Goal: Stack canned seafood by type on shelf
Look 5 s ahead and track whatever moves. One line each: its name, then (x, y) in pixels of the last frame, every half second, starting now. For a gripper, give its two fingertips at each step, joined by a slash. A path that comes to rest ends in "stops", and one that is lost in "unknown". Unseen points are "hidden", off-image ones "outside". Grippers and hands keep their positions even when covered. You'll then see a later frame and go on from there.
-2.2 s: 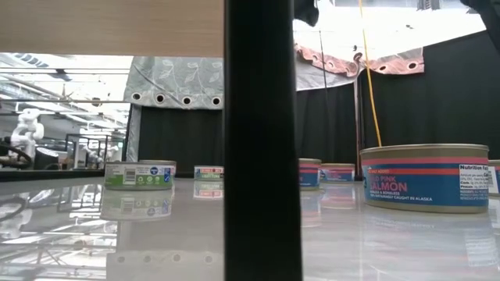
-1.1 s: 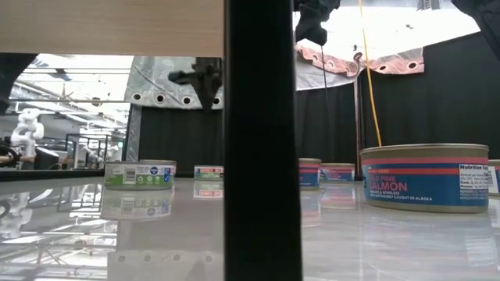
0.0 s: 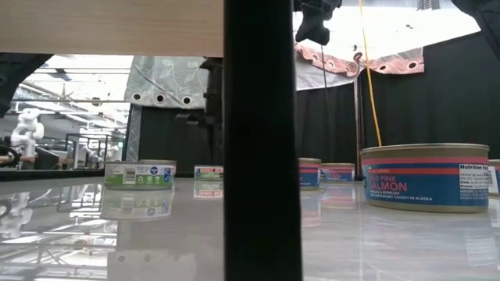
green and pink labeled tuna can: (212, 173) (212, 173) (209, 165) (209, 173) (209, 173) (209, 173) (209, 173) (209, 173) (208, 168) (211, 162) (219, 162)
left gripper: (212, 158)/(226, 156) (211, 167)/(227, 165) (209, 171)/(218, 168) (209, 150)/(223, 149) (209, 157)/(224, 155) (209, 162)/(224, 162) (206, 160)/(223, 159) (208, 163)/(222, 162) (208, 172)/(218, 170) (213, 161)/(221, 158) (231, 116)/(241, 113)

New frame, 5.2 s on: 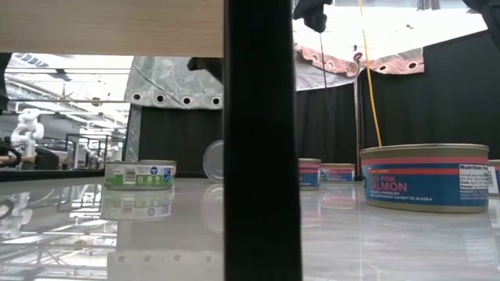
green and pink labeled tuna can: (223, 162) (217, 161) (208, 161) (200, 148) (193, 131) hidden hidden hidden hidden hidden hidden
left gripper: (238, 98)/(248, 95) (224, 114)/(237, 114) (212, 143)/(220, 143) (203, 143)/(208, 143) (197, 125)/(201, 125) outside outside outside outside outside outside

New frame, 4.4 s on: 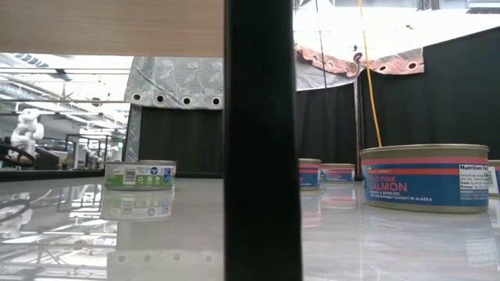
green labeled tuna can: (139, 176) (139, 176) (139, 176) (139, 176) (139, 176) (139, 176) (139, 176) (141, 176) (160, 168) (222, 157) hidden
right gripper: outside outside outside outside (155, 127)/(166, 130) (161, 144)/(171, 146) (167, 161)/(177, 161) (160, 167)/(171, 165) (181, 167)/(192, 165) (222, 165)/(234, 165) (250, 98)/(262, 101)

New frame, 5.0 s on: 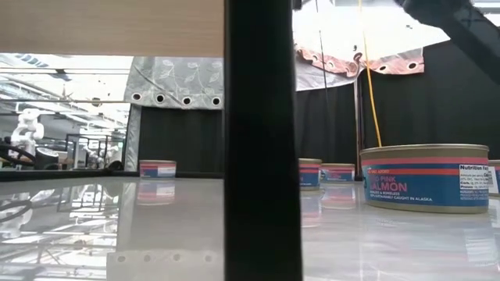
green labeled tuna can: hidden hidden hidden hidden (312, 177) (315, 181) (322, 178) (328, 170) (335, 161) (335, 158) (332, 158)
right gripper: (250, 98)/(262, 101) (262, 118)/(274, 121) (273, 139)/(287, 140) (285, 159)/(299, 160) (307, 170)/(303, 168) (317, 149)/(300, 152) (321, 142)/(298, 147) (325, 154)/(305, 156) (330, 166)/(313, 166) (334, 119)/(333, 120) (339, 110)/(340, 113)

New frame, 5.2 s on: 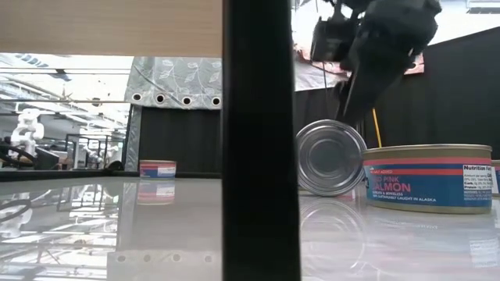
green labeled tuna can: (330, 158) (330, 138) hidden hidden hidden hidden hidden hidden hidden hidden hidden

